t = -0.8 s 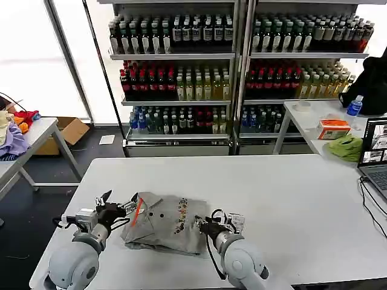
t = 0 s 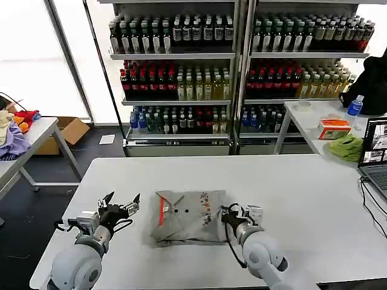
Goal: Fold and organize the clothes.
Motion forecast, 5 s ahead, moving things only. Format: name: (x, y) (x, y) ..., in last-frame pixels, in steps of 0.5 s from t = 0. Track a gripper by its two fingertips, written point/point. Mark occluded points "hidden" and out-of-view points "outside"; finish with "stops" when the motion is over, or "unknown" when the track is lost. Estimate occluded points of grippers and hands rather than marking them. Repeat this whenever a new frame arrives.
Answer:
folded gray polo shirt: (190, 217) (215, 207) (220, 208) stops
robot's left gripper: (118, 192)/(140, 193) (121, 192)/(143, 193) (125, 195)/(147, 196) (124, 198)/(146, 199) (123, 202)/(145, 203) (124, 204)/(145, 205) (119, 206)/(142, 206) (115, 208)/(138, 208) (113, 202)/(136, 202) (111, 192)/(134, 191) (108, 189)/(132, 188)
robot's right gripper: (222, 205)/(222, 205) (235, 192)/(254, 192) (241, 190)/(261, 188) (232, 206)/(253, 202) (230, 216)/(250, 214) (229, 214)/(250, 212) (208, 205)/(228, 200) (199, 215)/(219, 209) (202, 204)/(221, 199) (245, 188)/(266, 184) (266, 184)/(290, 182)

